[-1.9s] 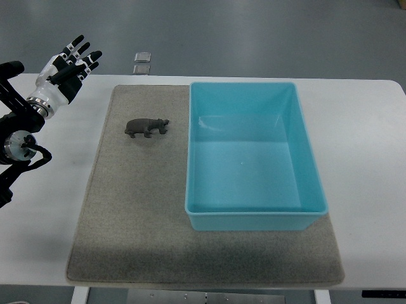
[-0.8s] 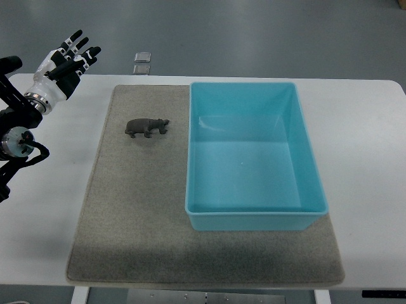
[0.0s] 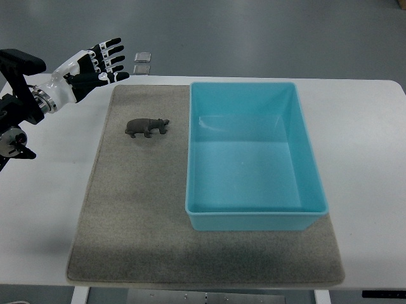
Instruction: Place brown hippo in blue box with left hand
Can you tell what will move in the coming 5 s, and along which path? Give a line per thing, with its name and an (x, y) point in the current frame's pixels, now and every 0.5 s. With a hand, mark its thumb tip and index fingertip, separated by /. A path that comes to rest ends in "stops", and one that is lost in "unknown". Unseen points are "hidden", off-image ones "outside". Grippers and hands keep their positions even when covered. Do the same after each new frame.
black and white robot hand: (128, 75)/(120, 40) (130, 92)/(126, 50) (135, 111)/(140, 66) (129, 122)/(140, 75) (129, 130)/(142, 83) (133, 136)/(145, 91) (140, 136)/(154, 94) (142, 135)/(155, 98) (143, 134)/(156, 102) (144, 133)/(155, 105) (144, 131)/(154, 108)

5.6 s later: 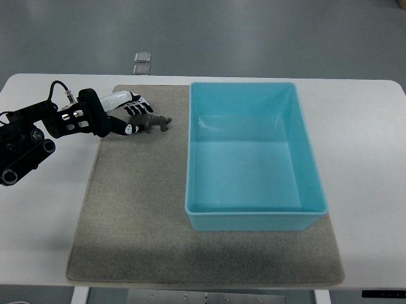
brown toy hippo: (149, 122) (150, 122) (149, 117) (145, 98) (142, 68) (169, 58) (214, 78) (249, 123) (261, 149) (258, 157) (253, 163)
black and white robot hand: (143, 129)/(152, 111) (144, 128)/(152, 113) (143, 123)/(151, 109) (140, 105)/(146, 90) (137, 75)/(144, 59) (162, 66)/(171, 50) (206, 85)/(216, 69) (241, 129)/(254, 115) (253, 153)/(267, 140) (251, 161)/(265, 149) (248, 164)/(268, 144)

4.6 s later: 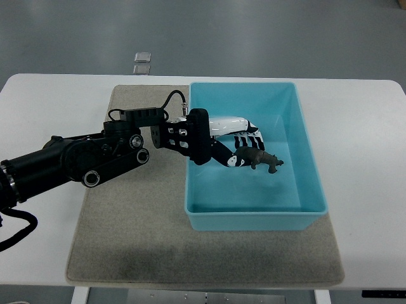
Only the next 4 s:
black and white robot hand: (251, 162)/(264, 150) (247, 165)/(268, 142) (246, 160)/(272, 123) (237, 126)/(253, 75) (209, 78)/(207, 26) (162, 55)/(144, 19) (129, 53)/(109, 33) (110, 46)/(92, 36) (103, 49)/(88, 44)

